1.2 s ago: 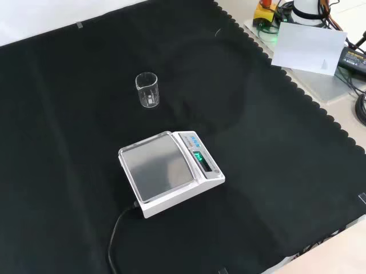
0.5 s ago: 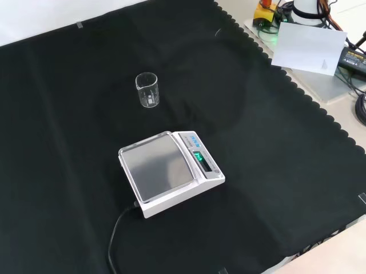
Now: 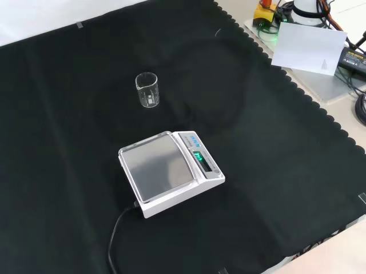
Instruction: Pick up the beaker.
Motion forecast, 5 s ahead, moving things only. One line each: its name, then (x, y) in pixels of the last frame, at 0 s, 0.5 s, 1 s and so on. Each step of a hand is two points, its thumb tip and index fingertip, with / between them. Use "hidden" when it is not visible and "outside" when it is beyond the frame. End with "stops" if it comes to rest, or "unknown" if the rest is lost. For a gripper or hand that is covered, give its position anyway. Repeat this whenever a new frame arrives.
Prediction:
white robot hand: outside outside outside outside outside (185, 31)/(134, 18) (181, 49)/(132, 40) (177, 65)/(128, 58) (173, 73)/(125, 68) (172, 79)/(125, 75) (171, 84)/(125, 81)

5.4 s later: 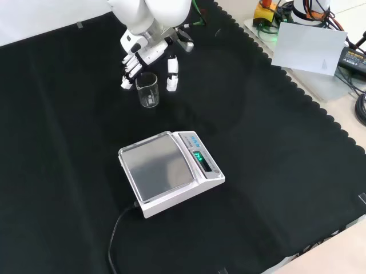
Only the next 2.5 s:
clear glass beaker: (148, 90) (150, 89) (152, 88) (153, 86) (152, 78) (150, 64)
white robot hand: (171, 89)/(126, 87) (169, 89)/(131, 87) (167, 89)/(137, 86) (165, 88)/(141, 85) (164, 80)/(139, 77) (164, 67)/(137, 64)

